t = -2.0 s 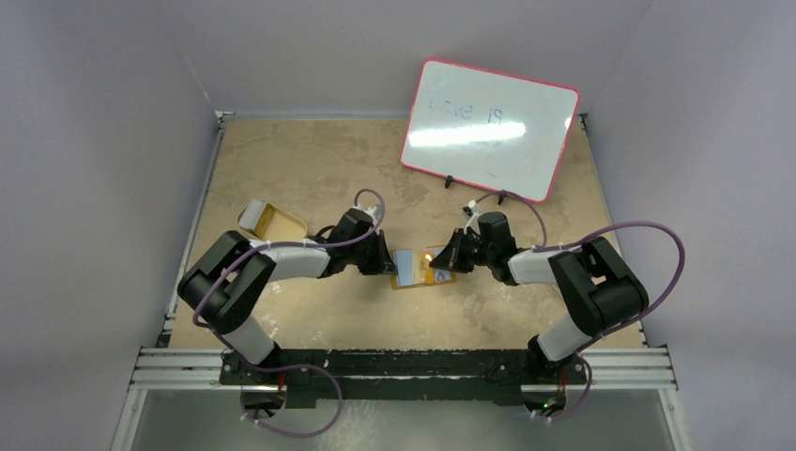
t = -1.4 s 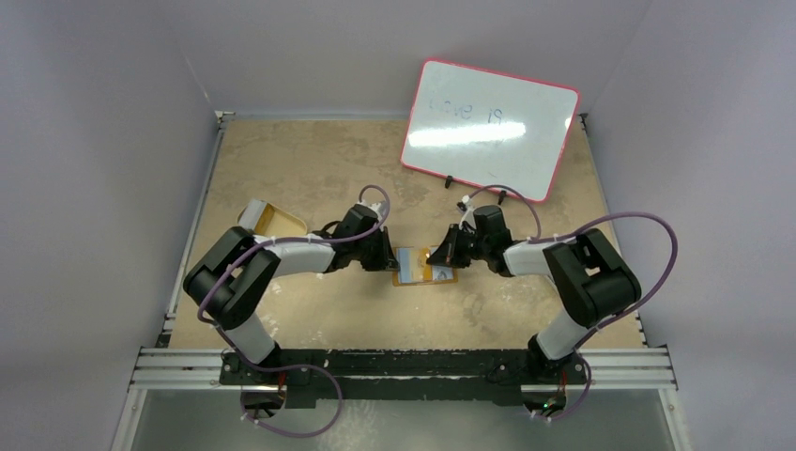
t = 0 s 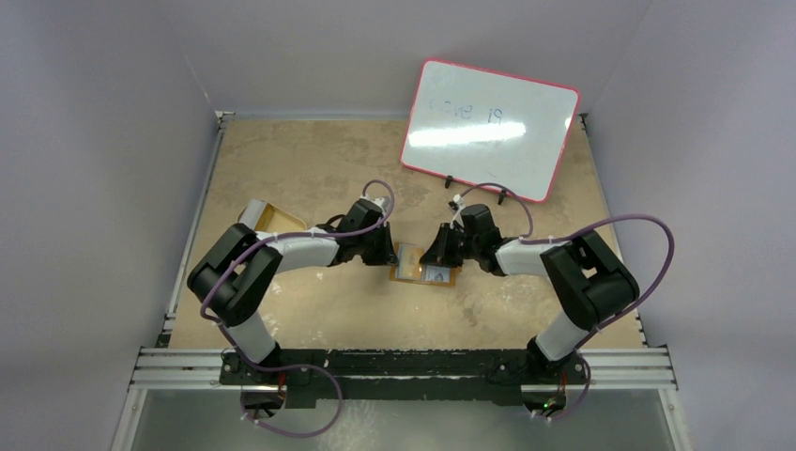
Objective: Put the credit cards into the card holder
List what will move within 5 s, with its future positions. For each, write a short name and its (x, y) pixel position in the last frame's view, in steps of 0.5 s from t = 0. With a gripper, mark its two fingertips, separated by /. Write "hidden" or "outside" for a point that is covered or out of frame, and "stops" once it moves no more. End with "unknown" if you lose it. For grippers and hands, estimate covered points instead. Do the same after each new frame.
robot's left gripper: (396, 261)/(397, 261) (398, 252)/(403, 251) (399, 255)/(406, 254) (398, 257)/(406, 255) (399, 256)/(407, 255) (403, 258)/(410, 256) (408, 253)/(414, 250) (422, 247)/(427, 244) (419, 254)/(425, 251) (404, 253)/(412, 251) (400, 257)/(409, 256)

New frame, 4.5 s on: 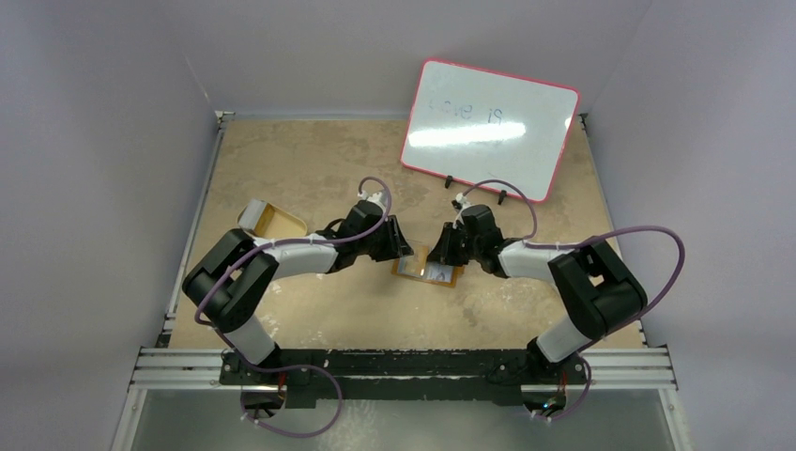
gold credit card: (413, 260) (414, 260) (414, 260) (415, 260) (421, 260) (435, 261) (443, 265) (451, 270) stops
robot's left gripper: (403, 253)/(412, 251) (400, 257)/(409, 256) (406, 255)/(414, 254) (414, 252)/(420, 251) (420, 255)/(426, 254) (434, 259)/(440, 258) (435, 261)/(442, 260) (365, 218)/(383, 218) (271, 207)/(295, 207) (243, 214)/(270, 216) (241, 210)/(266, 214)
robot's right gripper: (428, 258)/(430, 258) (427, 257)/(429, 257) (427, 257)/(428, 257) (428, 256)/(429, 257) (438, 257)/(441, 258) (454, 250)/(458, 250) (458, 237)/(464, 238) (438, 241)/(446, 242) stops

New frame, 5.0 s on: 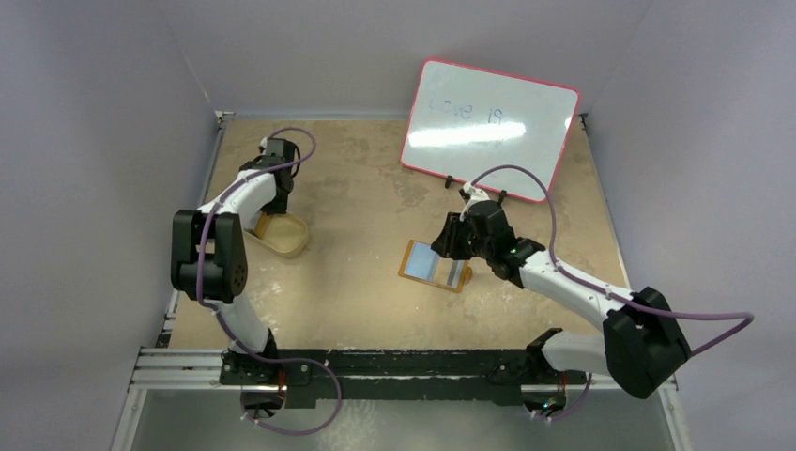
gold credit card: (262, 225) (262, 224) (261, 222) (260, 219) (278, 216) (335, 211) (379, 232) (404, 247) (412, 255) (420, 264) (423, 263)
robot's left gripper: (240, 210)/(265, 213) (242, 211)/(264, 214) (247, 208)/(260, 210) (255, 208)/(257, 209) (267, 205)/(268, 205) (325, 202)/(326, 201) (383, 221)/(384, 221) (405, 240)/(406, 240) (413, 253)/(414, 252) (413, 260)/(414, 259) (416, 261)/(417, 260)
robot's right gripper: (433, 245)/(440, 245) (434, 244)/(442, 244) (435, 246)/(443, 246) (435, 246)/(443, 246) (436, 249)/(444, 249) (448, 257)/(457, 258) (452, 260)/(460, 261) (446, 255)/(452, 256) stops

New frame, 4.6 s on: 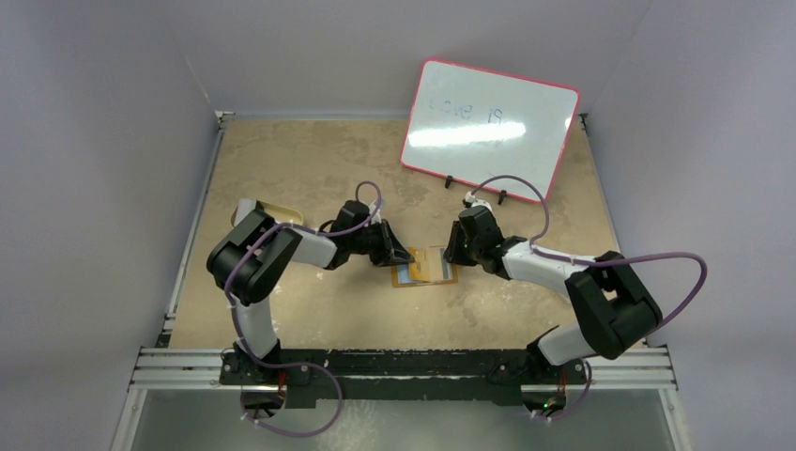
robot's left gripper: (413, 260)/(414, 259) (417, 261)/(417, 260) (422, 258)/(423, 258) (422, 258)/(423, 257) (419, 258)/(420, 258) (418, 258)/(420, 257) (408, 248)/(418, 244) (405, 251)/(419, 248) (415, 253)/(426, 250) (421, 255)/(432, 252) (389, 229)/(404, 228)

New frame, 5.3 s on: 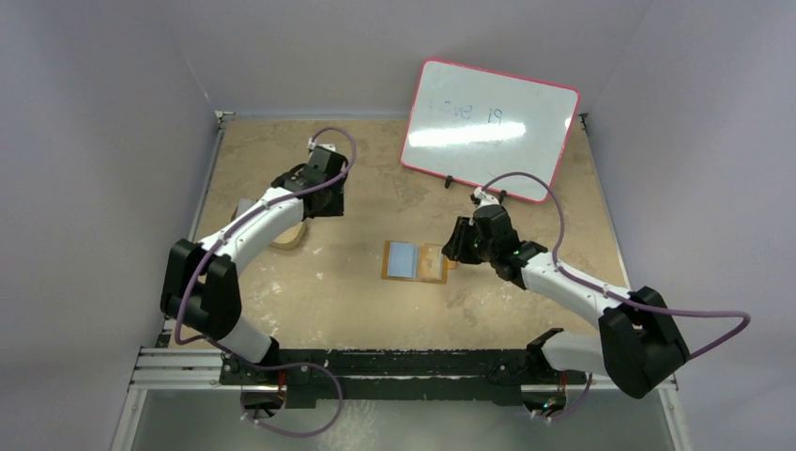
black credit card: hidden hidden (257, 221) (257, 221) (256, 221) (255, 221) (255, 219) (261, 205) (313, 195) (387, 208) (395, 209)
robot's left gripper: (314, 210)/(333, 210) (262, 199)/(282, 199) (236, 210)/(257, 211) (239, 220)/(260, 222) (236, 214)/(253, 216) (240, 214)/(250, 215) (245, 211)/(248, 212) (257, 205)/(258, 205) (321, 196)/(322, 196) (380, 211)/(381, 211) (385, 212)/(385, 211)
robot's right gripper: (443, 250)/(452, 251) (442, 249)/(451, 250) (443, 250)/(452, 250) (443, 251)/(452, 251) (443, 251)/(452, 251) (443, 251)/(452, 251) (443, 251)/(452, 251) (441, 252)/(450, 253) (429, 242)/(436, 243) (412, 221)/(417, 221) (403, 216)/(406, 215)

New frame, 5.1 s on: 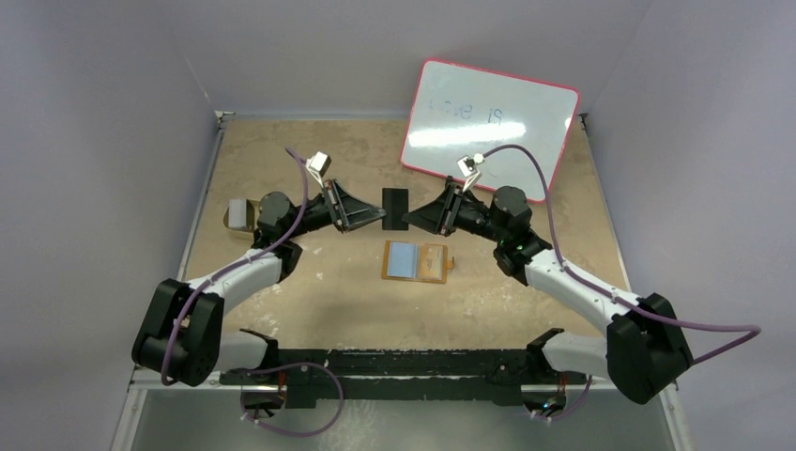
black credit card: (396, 209) (401, 219) (414, 241) (418, 253) (418, 254) (419, 257) (417, 259) (413, 259) (411, 259) stops
robot's left gripper: (385, 212)/(385, 211) (384, 219)/(387, 215) (377, 239)/(383, 236) (391, 259)/(392, 258) (388, 265)/(389, 265) stops
robot's right gripper: (403, 216)/(406, 216) (405, 216)/(405, 216) (417, 236)/(417, 236) (422, 255)/(422, 255) (422, 256)/(422, 256) (423, 260)/(423, 260) (424, 262)/(424, 262) (419, 262)/(419, 262) (414, 260)/(414, 260) (417, 263)/(420, 263) (418, 261)/(421, 262)

